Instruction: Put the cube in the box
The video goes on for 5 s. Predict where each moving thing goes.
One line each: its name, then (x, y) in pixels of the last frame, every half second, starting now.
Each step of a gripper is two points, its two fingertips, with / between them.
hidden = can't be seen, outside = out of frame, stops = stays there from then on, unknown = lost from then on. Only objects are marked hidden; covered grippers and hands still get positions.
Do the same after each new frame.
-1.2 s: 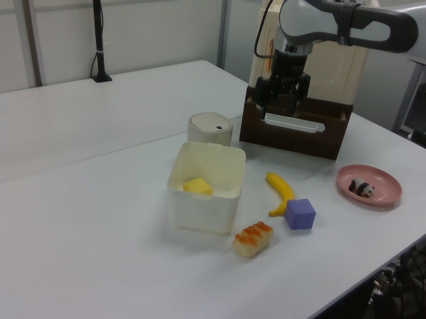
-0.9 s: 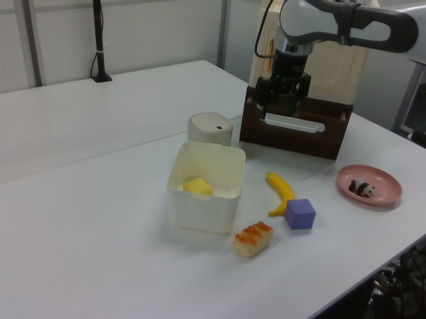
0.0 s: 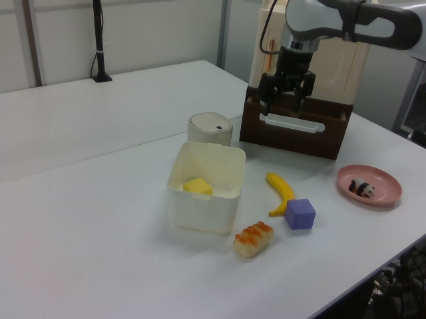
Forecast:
gripper: (293, 111)/(266, 115) (298, 107)/(271, 109) (307, 126)/(281, 130) (309, 161)/(282, 166) (328, 183)/(300, 184) (325, 195)/(297, 197) (316, 206)/(289, 208) (313, 202)/(286, 205) (313, 202)/(286, 205) (314, 206)/(287, 209) (308, 210)/(291, 212)

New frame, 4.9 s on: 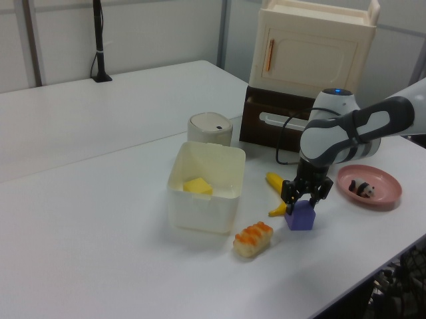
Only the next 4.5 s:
purple cube: (300, 215) (298, 213) (271, 170) (240, 142) (224, 186) stops
gripper: (310, 210)/(289, 213) (307, 209)/(290, 211) (280, 167)/(263, 166) (251, 135)/(234, 132) (247, 134)/(218, 129) (263, 130)/(233, 129) (295, 112)/(266, 116) (300, 107)/(273, 113) (303, 103)/(276, 109) unknown

